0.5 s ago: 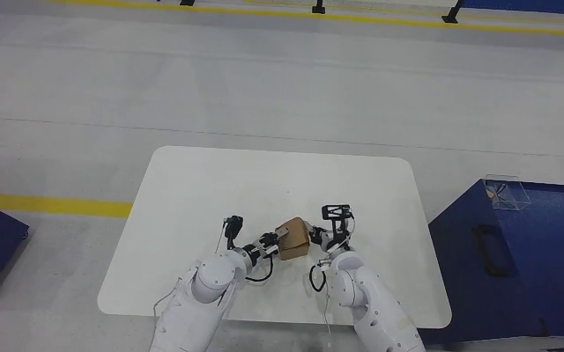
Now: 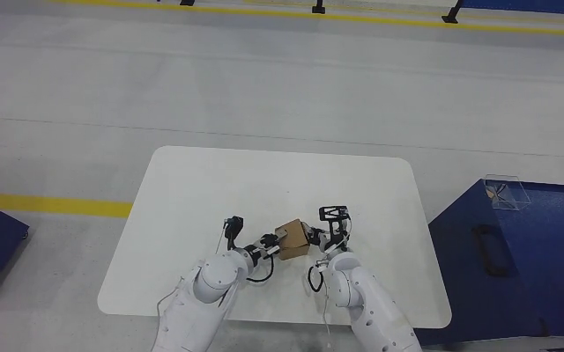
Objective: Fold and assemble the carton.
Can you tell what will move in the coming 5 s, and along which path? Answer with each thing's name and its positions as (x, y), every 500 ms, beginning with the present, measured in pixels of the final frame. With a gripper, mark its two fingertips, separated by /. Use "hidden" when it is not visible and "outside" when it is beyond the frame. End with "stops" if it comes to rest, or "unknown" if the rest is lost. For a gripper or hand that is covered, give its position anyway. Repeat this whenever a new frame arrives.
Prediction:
brown cardboard carton: (293, 239) (293, 239) (293, 238) (289, 239) (283, 241) (281, 241) (284, 242) (287, 244) (291, 246) (286, 246) (281, 247)
robot's left gripper: (274, 244)/(285, 231) (274, 245)/(285, 231) (272, 247)/(286, 229) (259, 235)/(286, 222) (261, 231)/(292, 226) (252, 226)/(289, 259) (261, 228)/(288, 256) (275, 233)/(294, 245) (271, 251)/(289, 239) (253, 224)/(287, 228) (291, 230)/(293, 231)
robot's right gripper: (301, 224)/(344, 221) (305, 218)/(347, 219) (300, 228)/(342, 224) (315, 215)/(358, 215) (291, 218)/(331, 207) (297, 203)/(338, 197) (314, 197)/(356, 198) (325, 191)/(366, 196) (336, 190)/(376, 198) stops

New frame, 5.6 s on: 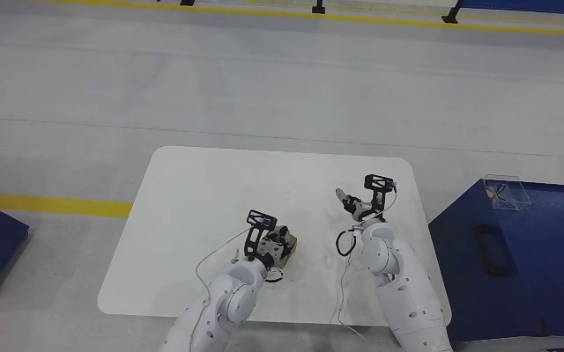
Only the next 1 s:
robot's left gripper: (289, 231)/(289, 231) (289, 231)/(289, 231) (288, 218)/(297, 221)

